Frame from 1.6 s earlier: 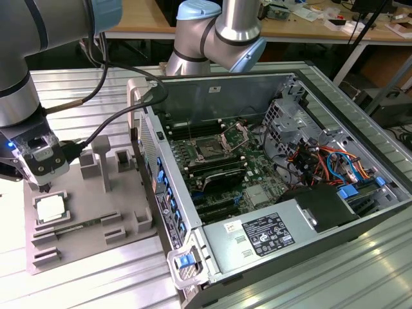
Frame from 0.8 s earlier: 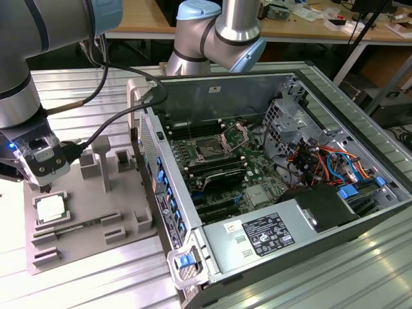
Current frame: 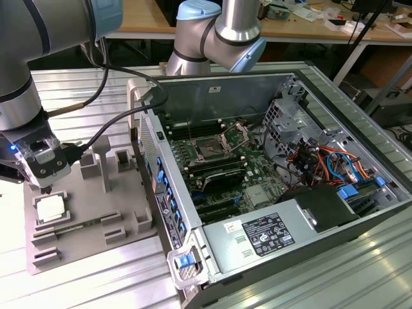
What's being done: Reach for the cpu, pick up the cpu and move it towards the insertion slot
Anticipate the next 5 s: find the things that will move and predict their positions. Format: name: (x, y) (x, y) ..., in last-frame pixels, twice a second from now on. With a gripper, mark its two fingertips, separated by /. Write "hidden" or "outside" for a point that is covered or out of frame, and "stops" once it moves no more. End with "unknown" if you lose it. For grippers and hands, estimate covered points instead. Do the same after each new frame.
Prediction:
gripper: (47, 186)/(46, 186) (47, 187)/(47, 187) (47, 188)/(47, 188) (48, 189)/(47, 189) (48, 190)/(48, 190) (48, 191)/(48, 191) (49, 191)/(48, 191) (49, 193)/(48, 193) (50, 198)/(50, 198) stops

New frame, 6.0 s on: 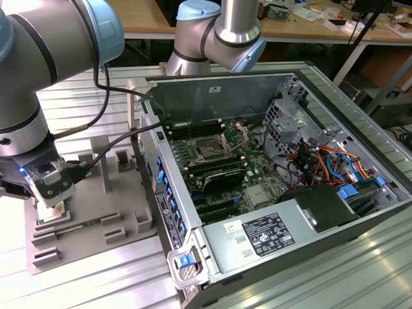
gripper: (51, 201)/(51, 201) (51, 201)/(51, 201) (57, 199)/(45, 202) (66, 197)/(36, 203) (68, 196)/(33, 204) (68, 197)/(33, 205) stops

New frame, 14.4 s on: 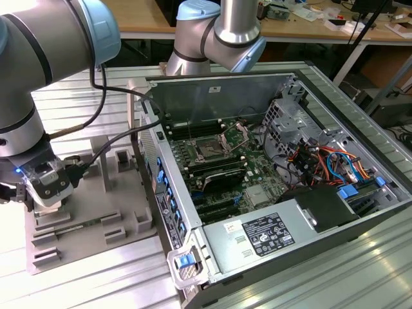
silver square CPU: (47, 202) (46, 201) (46, 200) (45, 200) (45, 199) (44, 198) (44, 197) stops
gripper: (62, 198)/(33, 204) (61, 197)/(33, 203) (61, 196)/(32, 203) (60, 195)/(32, 202) (60, 194)/(31, 201) (60, 193)/(31, 200) (59, 193)/(30, 200) (59, 192)/(30, 199) stops

